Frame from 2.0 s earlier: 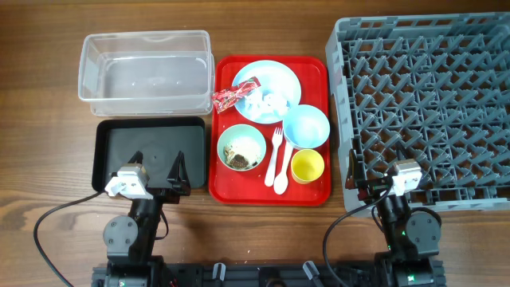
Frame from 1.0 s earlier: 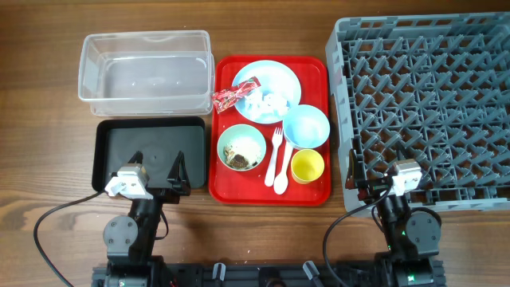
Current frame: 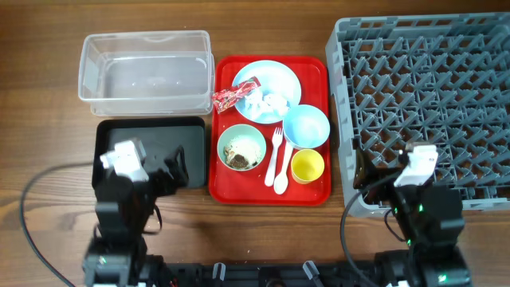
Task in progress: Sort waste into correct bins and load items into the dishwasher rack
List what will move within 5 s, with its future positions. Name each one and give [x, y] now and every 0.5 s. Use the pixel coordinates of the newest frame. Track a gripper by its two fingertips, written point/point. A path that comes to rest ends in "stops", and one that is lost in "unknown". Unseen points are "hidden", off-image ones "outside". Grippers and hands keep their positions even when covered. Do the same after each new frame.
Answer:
red candy wrapper: [236, 94] [236, 94] [236, 94] hidden hidden [154, 70] hidden [138, 82] [138, 82] [138, 82] hidden
crumpled white tissue: [257, 104] [257, 104] [257, 104] [257, 104] hidden hidden [161, 69] [161, 69] [161, 69] [161, 69] hidden
left gripper: [139, 142]/[181, 147] [172, 109]/[194, 124] [241, 84]/[246, 107] [249, 88]/[257, 107] [247, 87]/[253, 98] [174, 71]/[180, 79] [182, 50]/[197, 73] [281, 85]/[277, 112] [279, 96]/[274, 113] [250, 91]/[251, 103] [172, 61]/[180, 81]
right gripper: [356, 147]/[402, 145] [352, 141]/[360, 162] [351, 140]/[351, 166] stops

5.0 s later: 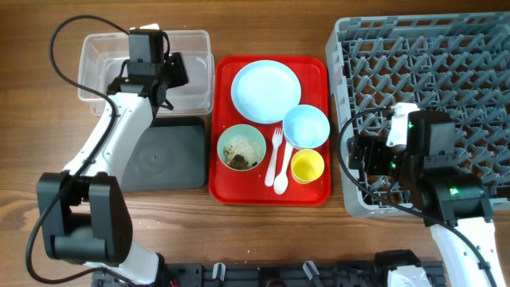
green bowl: [241, 147] [242, 147] [243, 147] [240, 148] [216, 143] [180, 135] [163, 134] [161, 128] [187, 128] [214, 128] [237, 142]
rice and food scraps: [241, 153] [242, 153] [243, 154] [240, 154] [216, 150] [178, 141] [153, 156] [153, 159] [153, 159] [153, 159] [145, 152]
left gripper: [172, 61]/[180, 81] [219, 81]/[223, 104] [249, 127]/[258, 136] [258, 146]/[269, 149] [231, 137]/[239, 140] [190, 120]/[194, 125] [156, 125]/[160, 120] [150, 120]/[154, 115] [186, 122]/[188, 121] [222, 124]/[221, 128] [255, 144]/[261, 150]

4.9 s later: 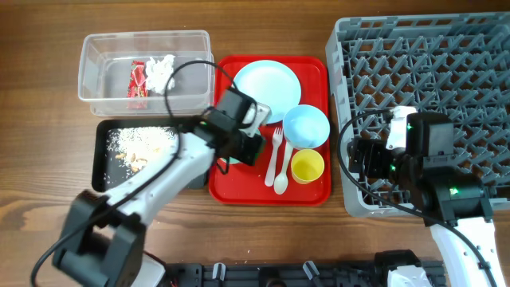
yellow cup: [307, 166] [307, 166] [307, 166] [286, 122] [274, 87] [286, 97] [291, 101] [291, 99] [292, 95] [292, 91] [292, 89]
left gripper: [254, 145]/[260, 150] [258, 142]/[266, 149] [299, 149]/[290, 163] [273, 115]/[269, 124] [257, 90]/[257, 95] [269, 95]/[267, 104] [275, 98]/[272, 107] [274, 97]/[271, 107] [274, 94]/[271, 105] [273, 91]/[271, 102] [273, 89]/[271, 100]
right gripper: [351, 143]/[351, 169] [351, 143]/[351, 169] [368, 136]/[363, 163] [355, 128]/[352, 155] [327, 124]/[330, 145] [309, 95]/[298, 121] [307, 91]/[292, 116] [308, 90]/[292, 116] [308, 87]/[291, 113] [307, 83]/[290, 106] [306, 79]/[290, 100]

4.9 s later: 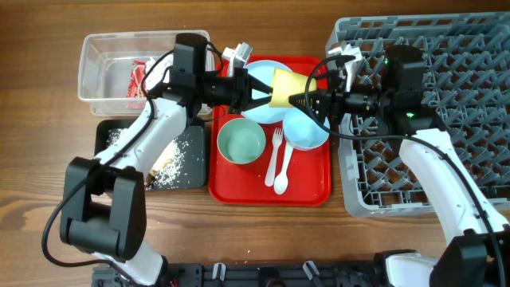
yellow cup: [292, 88] [290, 92] [287, 96] [373, 104] [462, 125] [490, 153] [487, 154] [488, 153] [488, 153] hidden hidden
light blue bowl: [306, 127] [306, 127] [306, 127] [306, 127] [306, 127] [306, 127] [306, 127] [306, 127] [302, 130] [332, 107] [386, 65]
left gripper: [273, 90]/[272, 100] [271, 86]/[268, 101] [269, 83]/[265, 102] [244, 91]/[241, 106] [224, 97]/[223, 109] [224, 98]/[223, 110] [219, 100]/[220, 115] [212, 98]/[215, 120] stops
right gripper: [306, 78]/[289, 100] [306, 83]/[291, 103] [305, 88]/[292, 107] [387, 94]/[376, 115] [468, 111]/[463, 137] [490, 136]/[494, 162] [440, 98]/[440, 119] [350, 95]/[350, 107] [302, 118]/[310, 122] [333, 105]/[343, 105] [385, 70]/[395, 68]

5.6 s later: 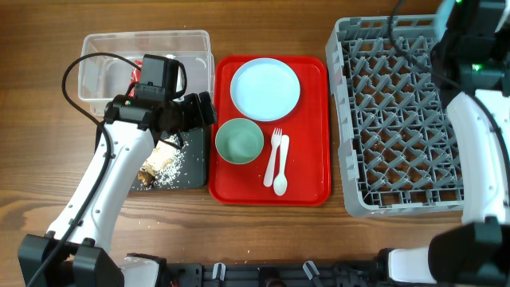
light blue bowl: [451, 16] [464, 38] [477, 60] [476, 77] [465, 81] [465, 81] [465, 81] hidden hidden hidden [469, 90]
light blue plate: [265, 89] [265, 89] [265, 89] [265, 89] [264, 90] [263, 95] [297, 55] [408, 16] [462, 16] [455, 29] [448, 43]
left gripper: [210, 96]/[214, 121] [210, 96]/[214, 121] [210, 96]/[214, 121] [210, 97]/[214, 121] [210, 98]/[214, 123] [210, 98]/[214, 123] [210, 98]/[214, 123] [210, 98]/[214, 123] [201, 99]/[207, 123] [187, 100]/[196, 123] [173, 101]/[185, 123]
right gripper: [448, 29]/[457, 24] [463, 41]/[473, 39] [479, 53]/[488, 53] [454, 59]/[462, 65] [328, 50]/[328, 72] [300, 83]/[301, 95] [326, 57]/[328, 67] [413, 26]/[419, 33] [420, 38]/[428, 45] [364, 65]/[370, 76] [308, 91]/[313, 107]

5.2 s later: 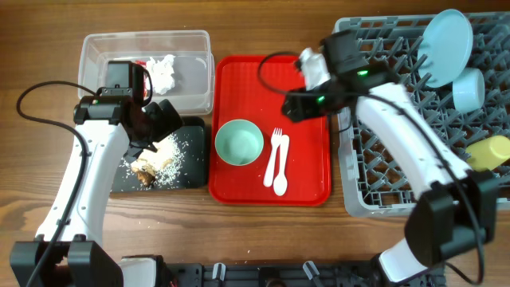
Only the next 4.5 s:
green bowl: [239, 143] [290, 100] [360, 41] hidden hidden hidden hidden hidden [379, 88] [379, 88]
right gripper: [285, 102]/[290, 119] [313, 88]/[318, 99] [372, 44]/[378, 51] [402, 48]/[410, 51] [381, 65]/[390, 67] [376, 72]/[387, 72] [356, 81]/[367, 90] [311, 119]/[319, 133] [278, 166]/[292, 166] [286, 168]/[295, 168]

